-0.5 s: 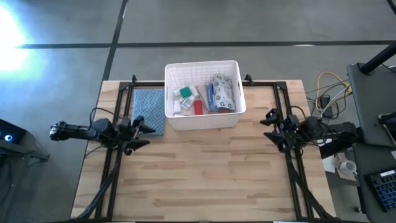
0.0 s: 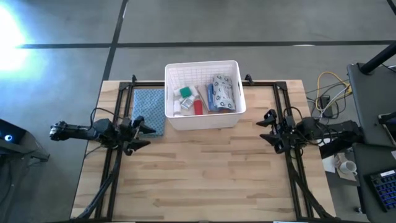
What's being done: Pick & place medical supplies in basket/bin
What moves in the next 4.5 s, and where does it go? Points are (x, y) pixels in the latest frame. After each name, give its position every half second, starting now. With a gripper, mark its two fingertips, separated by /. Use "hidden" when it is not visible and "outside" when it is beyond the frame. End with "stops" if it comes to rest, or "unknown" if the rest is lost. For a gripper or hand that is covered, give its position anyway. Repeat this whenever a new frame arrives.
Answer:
robot's left gripper: (158, 133)/(155, 143) (157, 127)/(155, 136) (157, 119)/(156, 128) (159, 122)/(160, 130) (161, 125)/(162, 133) (162, 127)/(164, 136) stops
robot's right gripper: (259, 134)/(256, 124) (260, 133)/(257, 123) (251, 136)/(250, 127) stops

